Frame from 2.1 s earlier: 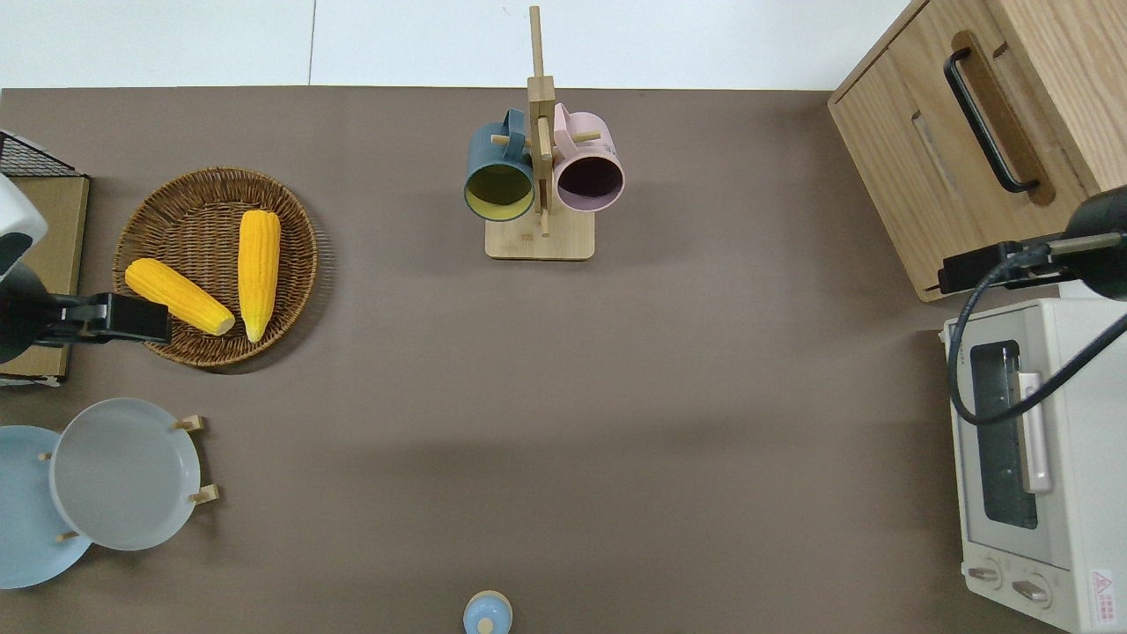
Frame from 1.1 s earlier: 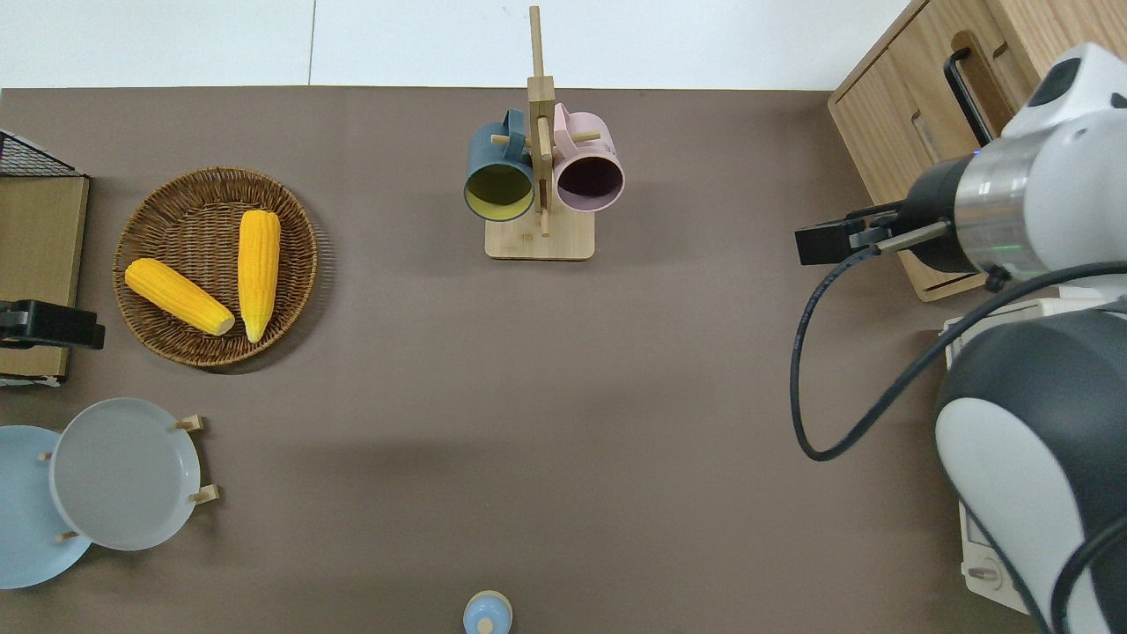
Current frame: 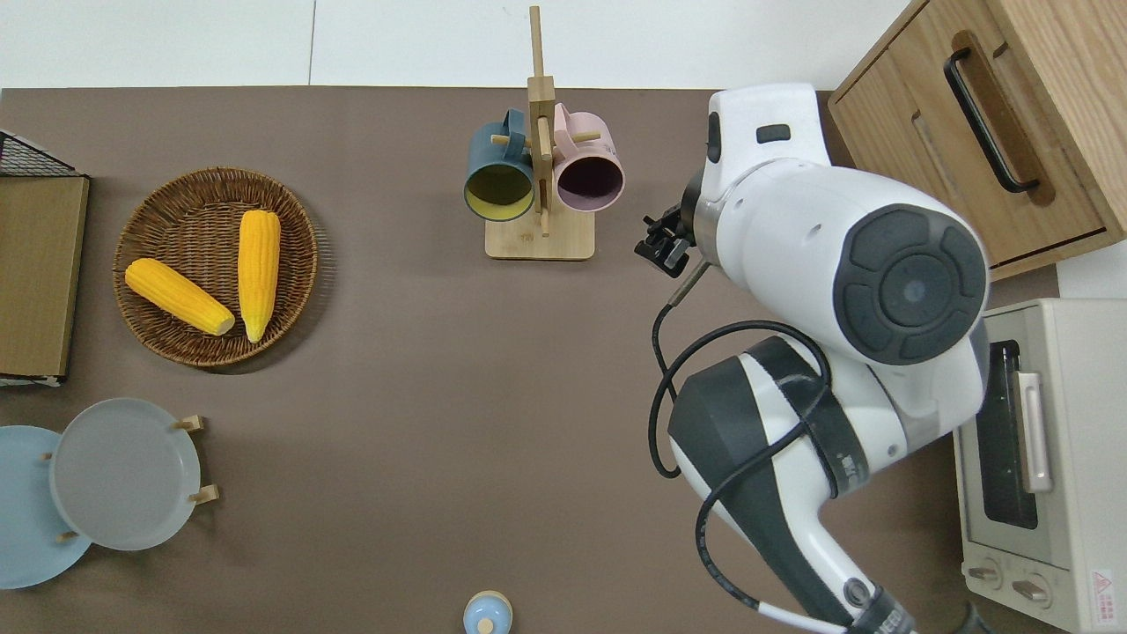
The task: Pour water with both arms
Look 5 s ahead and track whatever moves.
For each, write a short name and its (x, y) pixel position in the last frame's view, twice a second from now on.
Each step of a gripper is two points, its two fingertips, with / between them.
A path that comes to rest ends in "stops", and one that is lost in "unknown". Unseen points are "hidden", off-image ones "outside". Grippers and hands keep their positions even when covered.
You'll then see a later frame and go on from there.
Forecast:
right gripper: (652, 257)/(639, 243) (630, 242)/(621, 227) (613, 233)/(607, 216) (600, 220)/(606, 205) (586, 205)/(608, 199) (584, 196)/(608, 199) (586, 191)/(610, 199) (591, 190)/(606, 198) (597, 191)/(608, 198) stops

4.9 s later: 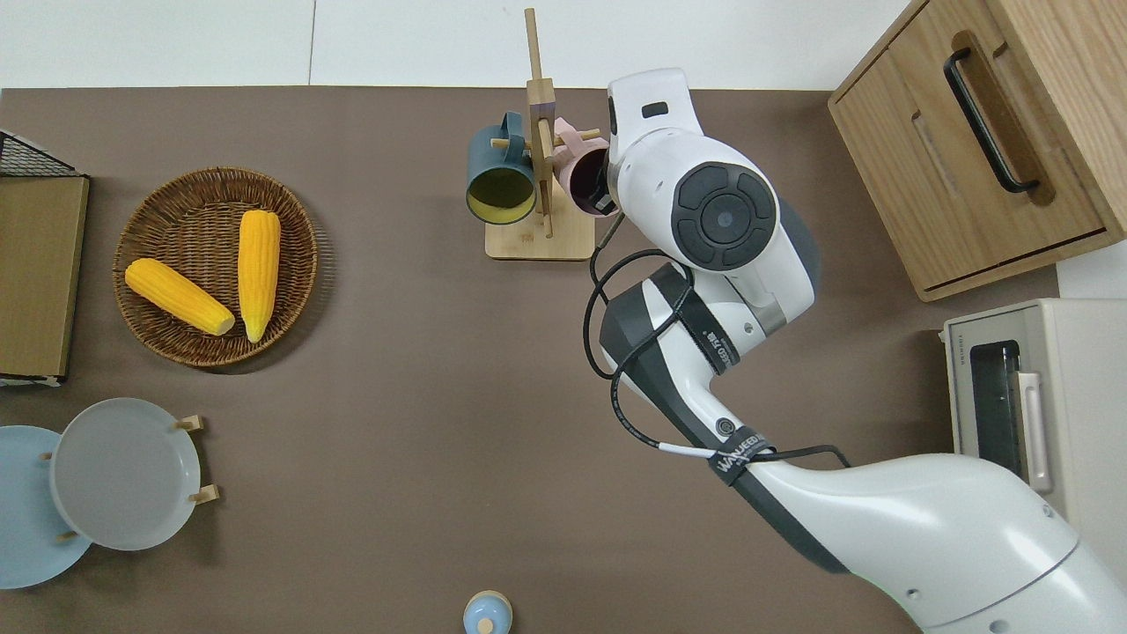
pink mug: (590, 171) (593, 169) (598, 169) (607, 168) (637, 161) (697, 150) (750, 152) (785, 186) (777, 241) (730, 269) (626, 330)
white and silver bottle: hidden hidden hidden hidden hidden hidden hidden hidden hidden (5, 333) (38, 362)
right gripper: (602, 192)/(613, 199) (606, 190)/(616, 197) (610, 190)/(620, 197) (617, 187)/(628, 194) (646, 180)/(657, 187) (713, 170)/(724, 178) (772, 168)/(783, 177) (808, 192)/(820, 201) (798, 240)/(812, 247) (747, 266)/(761, 273) (640, 325)/(654, 330)

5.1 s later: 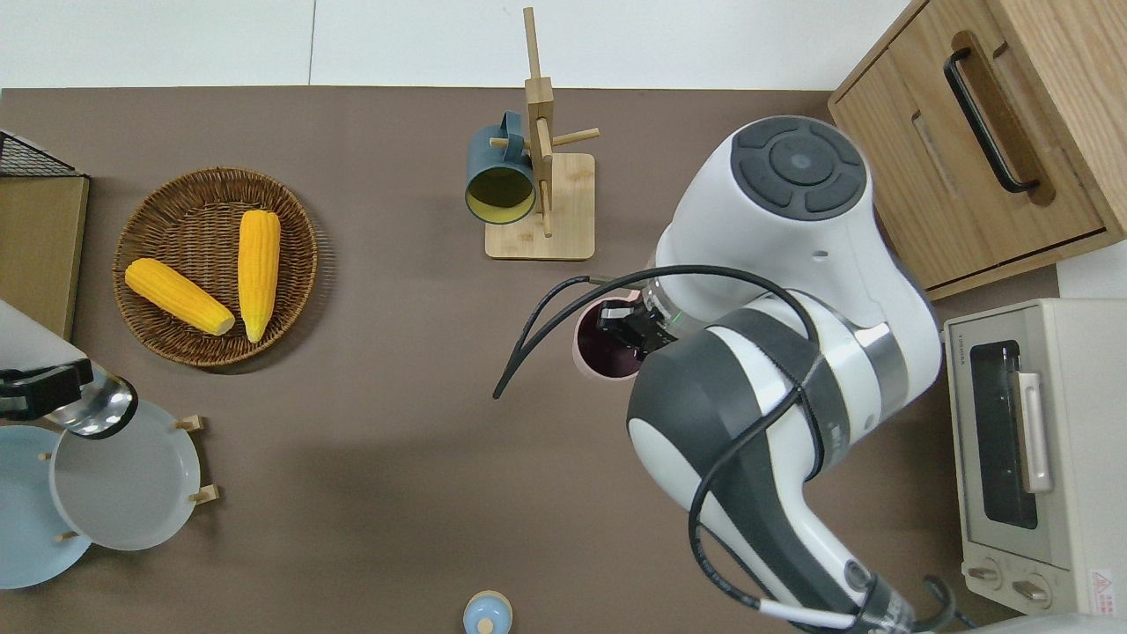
pink mug: (611, 338) (585, 360) (487, 369) (424, 377) (385, 395) (379, 399) stops
white and silver bottle: (42, 366) (87, 383) (170, 427) (189, 438) (192, 441) (195, 442) (195, 442) (201, 445) (234, 456) (280, 470) (306, 473)
left gripper: (78, 398)/(92, 366) (137, 423)/(149, 391) (218, 469)/(229, 436) (236, 478)/(245, 446) (240, 481)/(249, 448) (243, 483)/(250, 449) (243, 483)/(250, 449) (248, 486)/(255, 452) (277, 500)/(283, 467) (318, 514)/(322, 484) (344, 514)/(349, 487)
right gripper: (625, 333)/(639, 338) (600, 353)/(614, 358) (501, 363)/(516, 369) (436, 373)/(450, 378) (397, 394)/(411, 399) (389, 403)/(403, 407) (381, 403)/(397, 407) (377, 391)/(403, 399) (420, 359)/(445, 369) (543, 324)/(560, 330) (691, 293)/(696, 281)

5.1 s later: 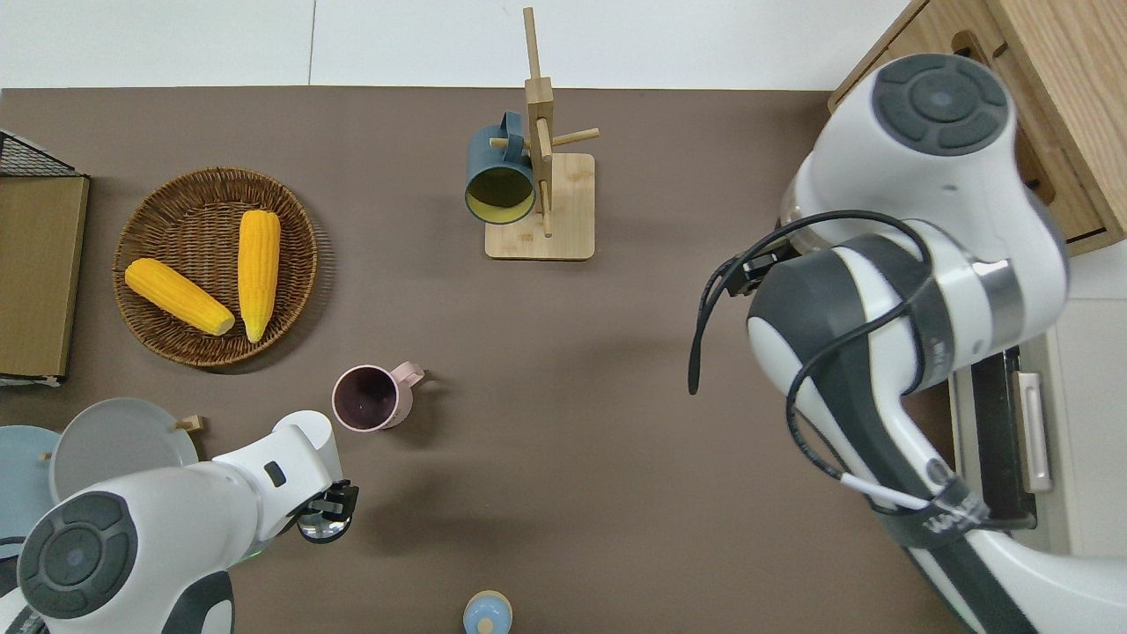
white and silver bottle: (313, 474) (317, 475) (324, 476) (332, 475) stops
left gripper: (350, 514)/(356, 488) (355, 511)/(359, 485) (364, 502)/(364, 478) (374, 491)/(371, 468) (376, 484)/(375, 459) stops
right gripper: (731, 285)/(733, 268) (817, 282)/(814, 263) (861, 293)/(860, 272) (909, 303)/(911, 281) (929, 302)/(931, 280) (932, 302)/(934, 280) (928, 296)/(930, 273) stops

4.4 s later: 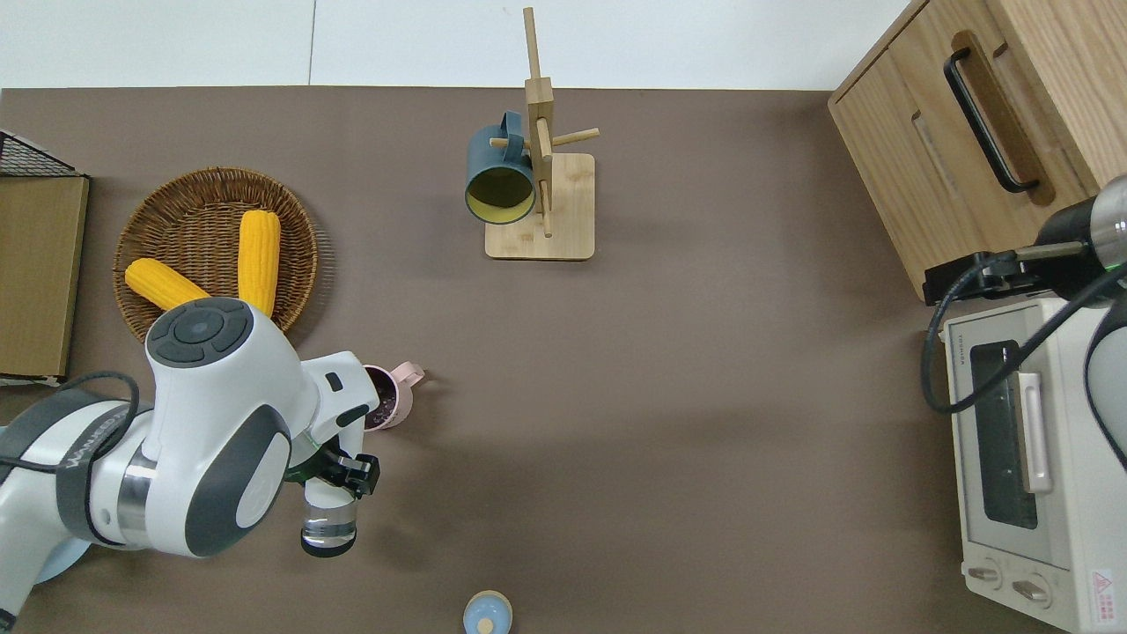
white and silver bottle: (336, 472) (336, 471) (335, 471) (334, 470) (331, 469) (325, 466) (319, 470) (274, 453) (133, 392) hidden hidden
left gripper: (373, 490)/(372, 460) (373, 489)/(371, 458) (372, 488)/(370, 457) (371, 488)/(369, 456) (370, 488)/(368, 458) (368, 484)/(367, 461) (362, 492)/(362, 471) (320, 479)/(322, 453) (191, 417)/(191, 388) outside outside

